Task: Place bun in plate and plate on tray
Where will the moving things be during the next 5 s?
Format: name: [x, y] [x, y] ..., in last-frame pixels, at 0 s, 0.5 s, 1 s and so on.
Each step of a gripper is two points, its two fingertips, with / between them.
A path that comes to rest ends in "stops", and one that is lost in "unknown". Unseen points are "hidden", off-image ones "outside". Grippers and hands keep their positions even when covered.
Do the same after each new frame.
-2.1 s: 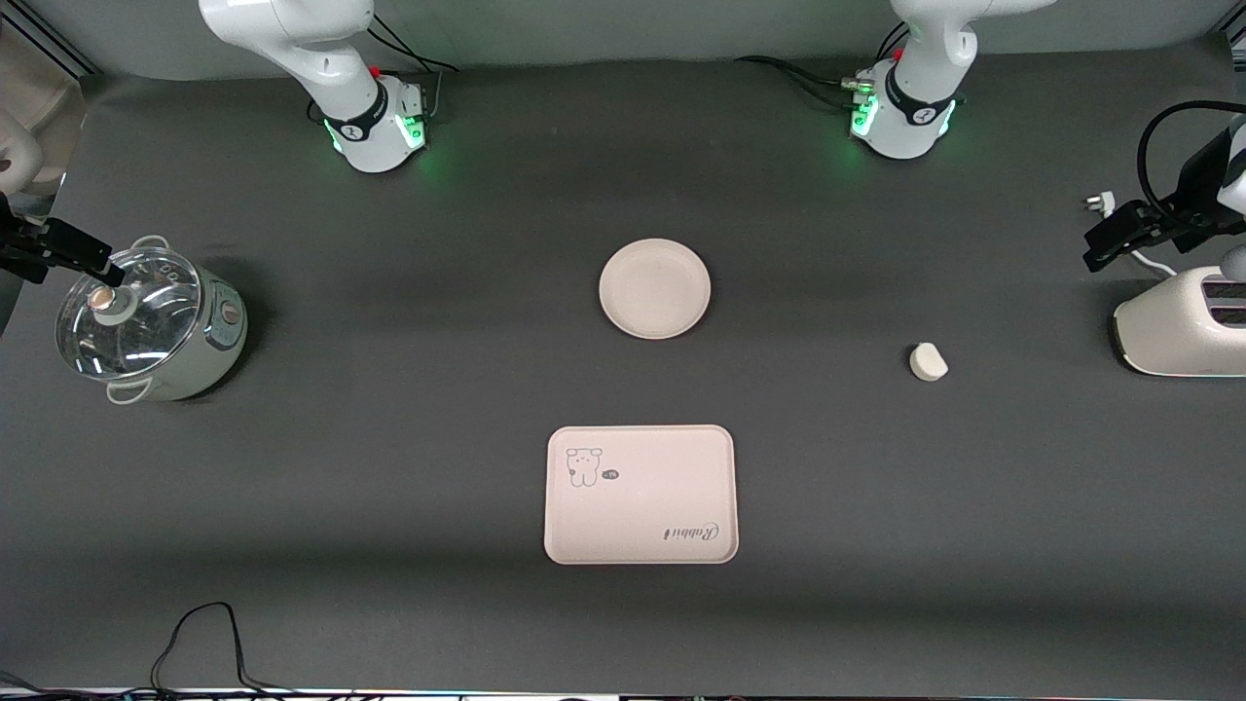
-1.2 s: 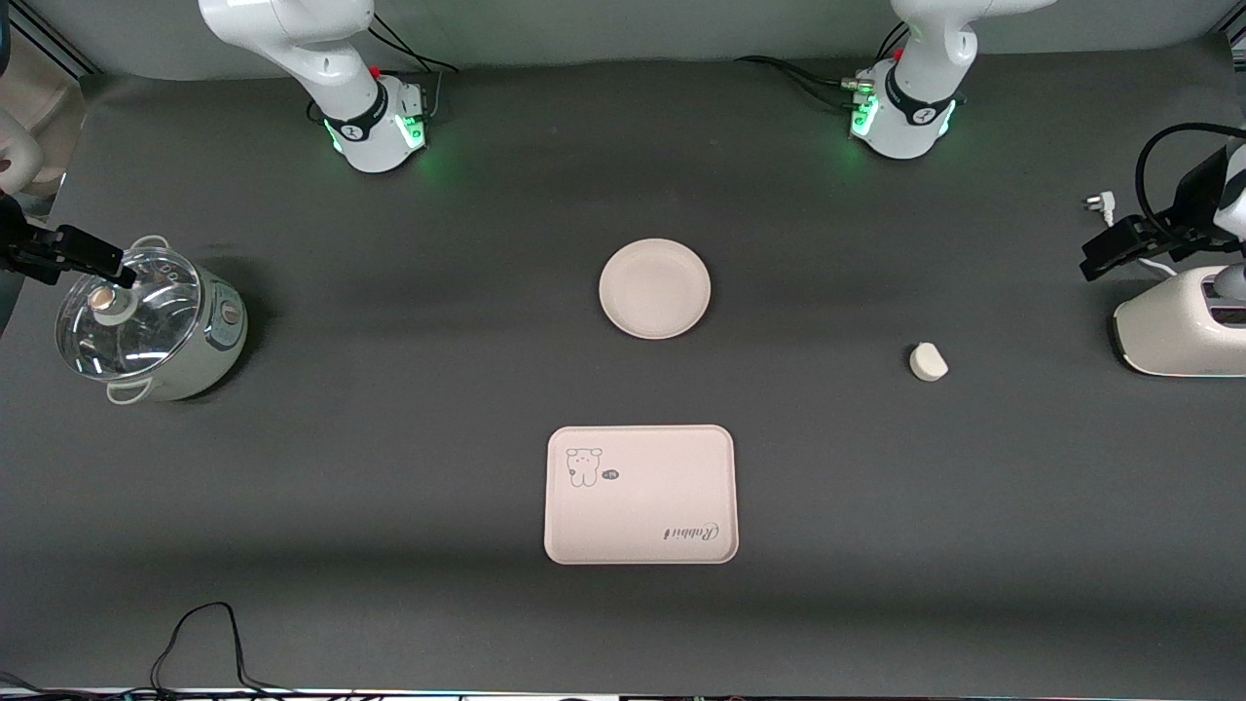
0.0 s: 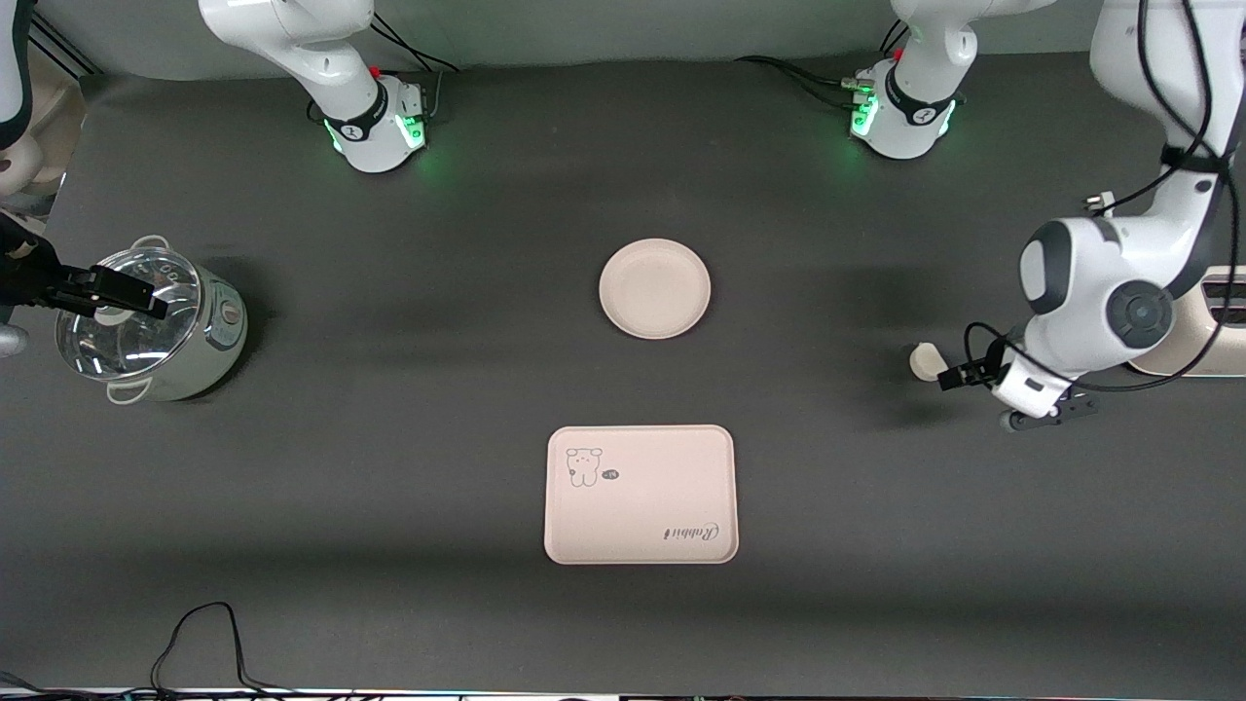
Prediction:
small white bun: [929, 362] [929, 362] [927, 361] [931, 361] [987, 360] [1087, 320] [1030, 300] [907, 284] hidden hidden hidden
robot's left gripper: [946, 383]/[998, 370] [923, 386]/[969, 367] [909, 382]/[946, 365] [920, 376]/[926, 373] [985, 380]/[990, 378] [1093, 343]/[1099, 340] [1041, 326]/[1049, 323] [823, 304]/[830, 301] [681, 303]/[687, 300] [661, 298]/[667, 296] [644, 303]/[662, 293]
robot's right gripper: [97, 309]/[162, 312] [89, 315]/[157, 318] [87, 319]/[156, 322] [89, 324]/[158, 327] [109, 328]/[178, 328] [198, 336]/[265, 325] [289, 338]/[352, 318] [327, 342]/[388, 325] [352, 341]/[412, 323] [356, 344]/[418, 328] [393, 334]/[454, 317]

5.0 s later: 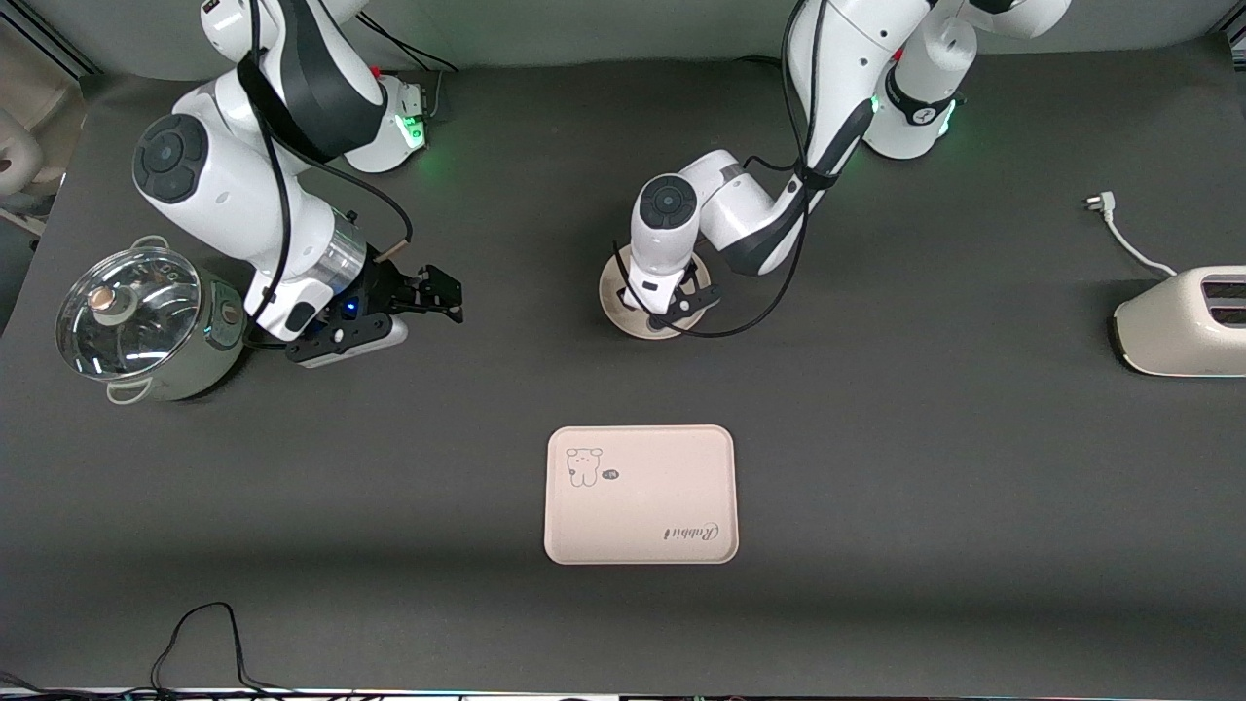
small white bun: hidden [644, 292] [644, 292] [644, 292] [644, 292] [649, 296] [654, 300] [646, 345] [629, 412] [616, 465] [612, 491]
round cream plate: [654, 288] [654, 288] [654, 288] [654, 288] [654, 288] [659, 293] [666, 298] [658, 343] [642, 410] [630, 463] [626, 490]
robot's left gripper: [643, 304]/[664, 293] [635, 318]/[678, 295] [765, 377]/[815, 348] [980, 359]/[1041, 329] [1019, 309]/[1084, 282] [1045, 282]/[1119, 258] [1055, 307]/[1135, 284] [1071, 304]/[1157, 286] [1035, 313]/[1115, 300] [1021, 319]/[1100, 306] [1019, 319]/[1097, 307]
robot's right gripper: [398, 335]/[458, 318] [444, 331]/[501, 313] [505, 333]/[558, 316] [560, 320]/[607, 306] [576, 313]/[613, 302] [610, 295]/[611, 295] [612, 297]/[614, 297] [592, 318]/[594, 318] [574, 383]/[576, 382] [552, 473]/[554, 473] [573, 479]/[575, 479]

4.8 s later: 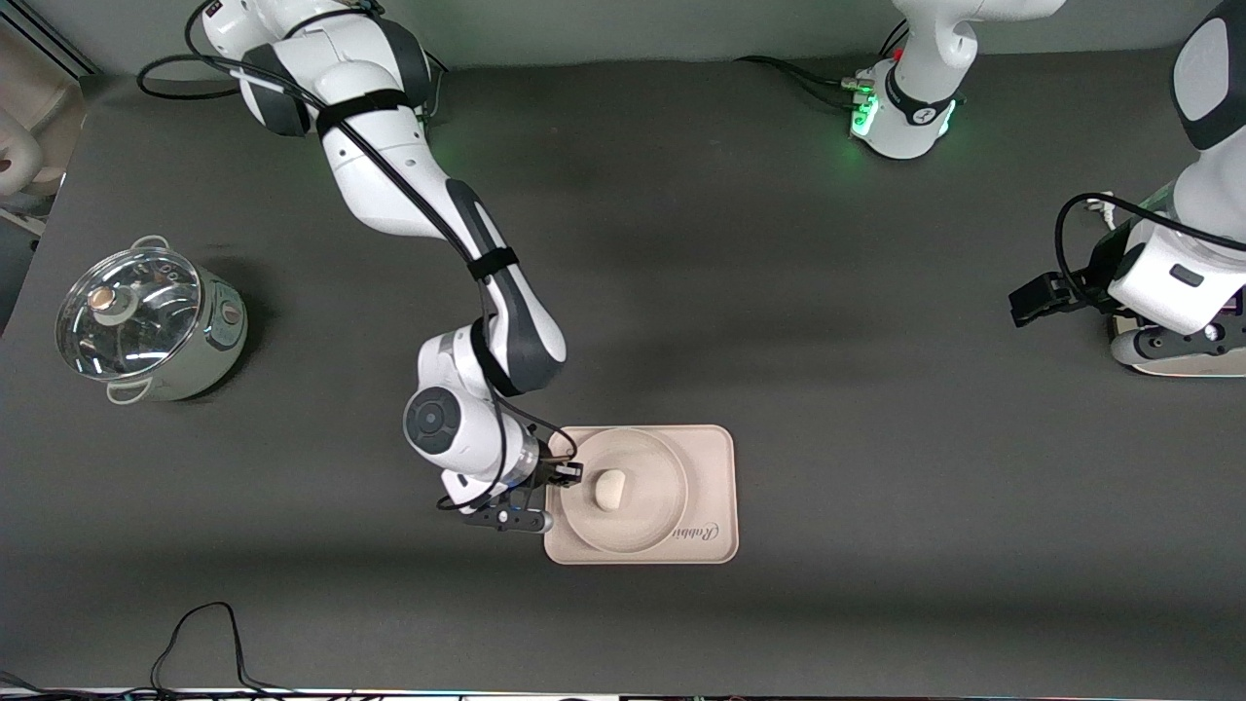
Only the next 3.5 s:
robot's left gripper: [1020, 319]/[1098, 307] [1018, 319]/[1096, 306] [1010, 318]/[1087, 305] [1007, 318]/[1084, 305] [997, 319]/[1073, 306] [1011, 279]/[1088, 265] stops
robot's right gripper: [563, 482]/[565, 482] [567, 487]/[574, 488] [549, 493]/[592, 498] [483, 483]/[539, 486] [278, 404]/[343, 408] [144, 370]/[213, 372] [144, 364]/[210, 365] [102, 339]/[175, 340]

